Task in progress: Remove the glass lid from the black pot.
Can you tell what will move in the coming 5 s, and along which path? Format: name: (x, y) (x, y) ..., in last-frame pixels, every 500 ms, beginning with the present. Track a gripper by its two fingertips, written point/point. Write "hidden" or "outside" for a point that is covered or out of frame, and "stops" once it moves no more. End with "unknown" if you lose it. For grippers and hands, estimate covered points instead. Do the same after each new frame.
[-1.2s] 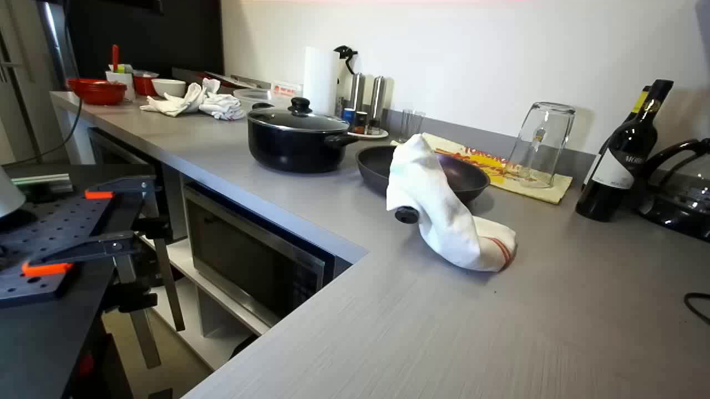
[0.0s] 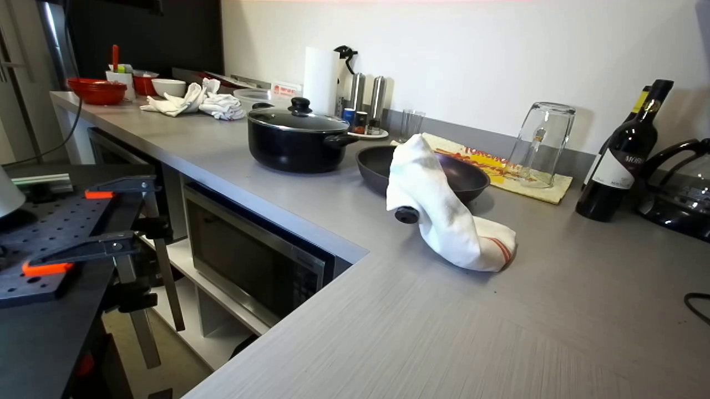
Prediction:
glass lid with black knob: (298, 117) (298, 117) (298, 117) (298, 117) (298, 117) (298, 117) (297, 113) (294, 103) (296, 85) (300, 99) (284, 111)
gripper: outside (278, 23)/(259, 31) (298, 58)/(276, 59) (304, 84)/(281, 80) (307, 101)/(285, 95) (309, 109)/(291, 104) (307, 109)/(295, 105) (303, 92)/(290, 90) (306, 74)/(294, 73) (314, 87)/(303, 86) (299, 98)/(291, 96)

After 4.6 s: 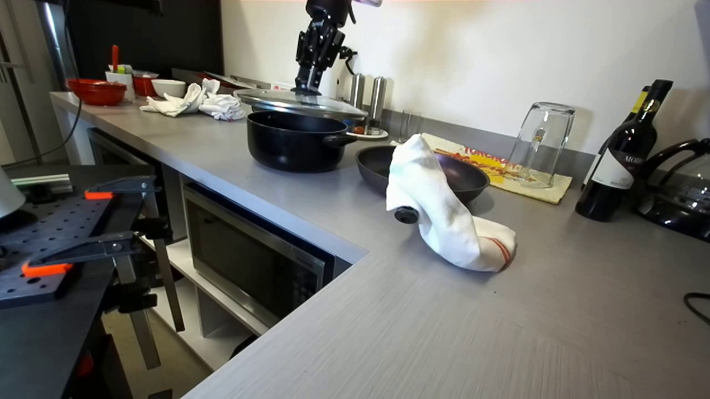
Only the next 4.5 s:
glass lid with black knob: (301, 102) (280, 113) (264, 133) (270, 159) (284, 168) (296, 165) (301, 165) (306, 175) (308, 180) (308, 183)
gripper: (313, 91)/(302, 89) (294, 99)/(286, 97) (272, 117)/(268, 113) (280, 143)/(276, 137) (293, 162)/(289, 154) (306, 151)/(299, 145) (308, 152)/(301, 145) (316, 166)/(306, 158) (317, 169)/(307, 161) (326, 164)/(309, 150)

